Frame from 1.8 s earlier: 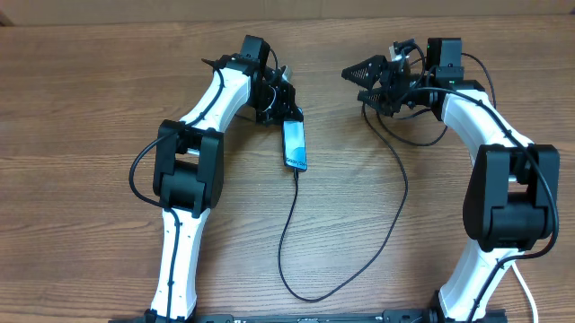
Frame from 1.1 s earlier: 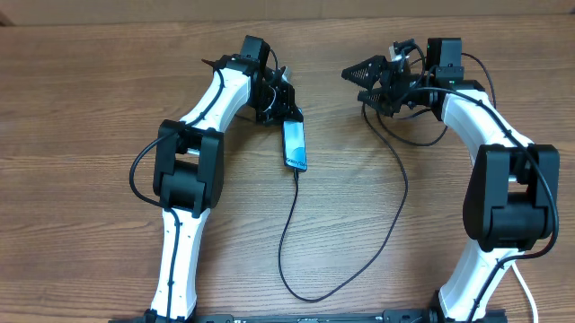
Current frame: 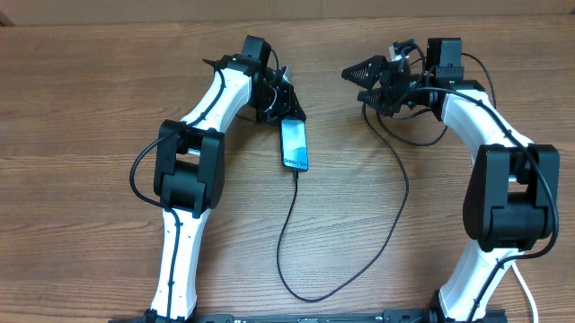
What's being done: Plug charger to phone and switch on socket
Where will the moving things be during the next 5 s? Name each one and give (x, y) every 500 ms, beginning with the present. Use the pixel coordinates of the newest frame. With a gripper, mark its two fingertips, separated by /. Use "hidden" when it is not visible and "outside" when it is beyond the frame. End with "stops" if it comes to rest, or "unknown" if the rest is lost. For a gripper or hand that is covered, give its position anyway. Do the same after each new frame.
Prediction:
robot's left gripper: (297, 121)/(305, 118) (297, 121)/(308, 116) (293, 123)/(310, 115) (287, 127)/(308, 115) (277, 129)/(306, 108) (277, 130)/(305, 109) (252, 136)/(282, 115) (191, 131)/(221, 122) (170, 101)/(219, 94) stops

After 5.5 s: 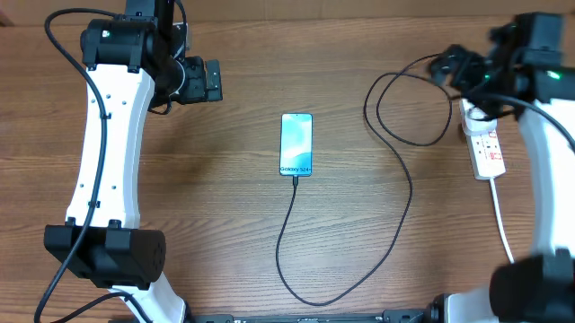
robot's right gripper: (432, 71)/(470, 95) (571, 79)/outside outside (505, 98)/(522, 121) (497, 105)/(518, 128) (493, 108)/(514, 131) (490, 107)/(511, 130) (486, 110)/(508, 132) (470, 107)/(495, 126) stops

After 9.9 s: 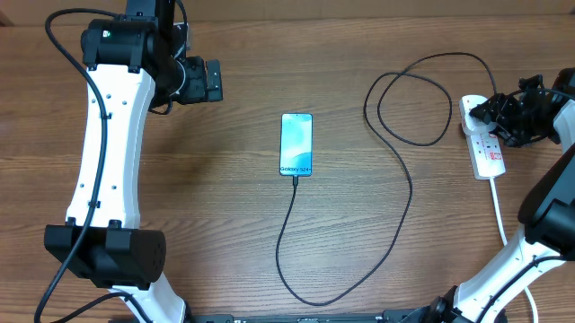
robot's right gripper: (472, 115)/(491, 130) (469, 112)/(491, 130) (470, 113)/(493, 131) (472, 116)/(495, 134) (473, 117)/(491, 132) (474, 118)/(490, 132) (466, 110)/(491, 132) (467, 108)/(493, 131) (469, 108)/(495, 131) (485, 117)/(514, 140) (479, 114)/(505, 135)

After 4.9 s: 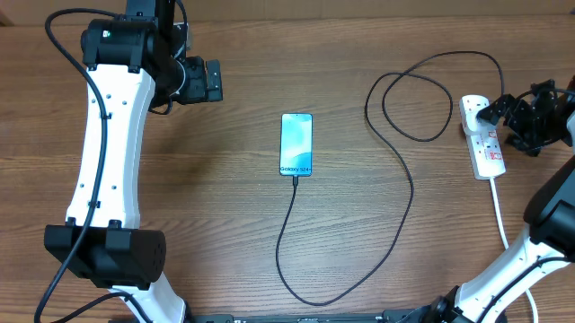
robot's right gripper: (480, 115)/(506, 137) (480, 115)/(500, 132) (474, 117)/(494, 133) (474, 117)/(494, 133) (473, 117)/(493, 133) (473, 117)/(492, 133) (473, 118)/(492, 133) (468, 119)/(486, 135) (471, 119)/(488, 136) (482, 125)/(499, 142) (501, 115)/(521, 133)

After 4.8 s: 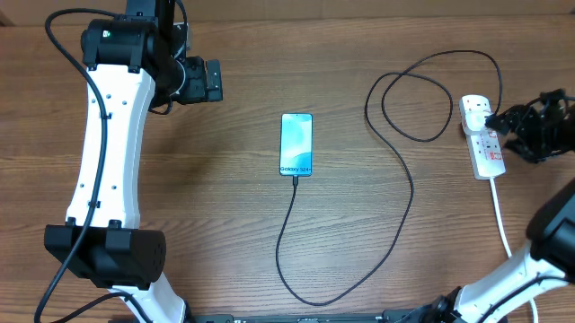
robot's left gripper: (170, 101)/(218, 94) (170, 101)/(218, 94) (170, 101)/(218, 94) (170, 101)/(218, 94) (170, 101)/(218, 94) (170, 98)/(219, 91) (185, 66)/(236, 60) (162, 59)/(221, 52) (135, 110)/(185, 94) (129, 135)/(171, 121) (120, 163)/(160, 155)
robot's right gripper: (488, 125)/(506, 143) (508, 106)/(541, 130) (519, 101)/(558, 124) stops

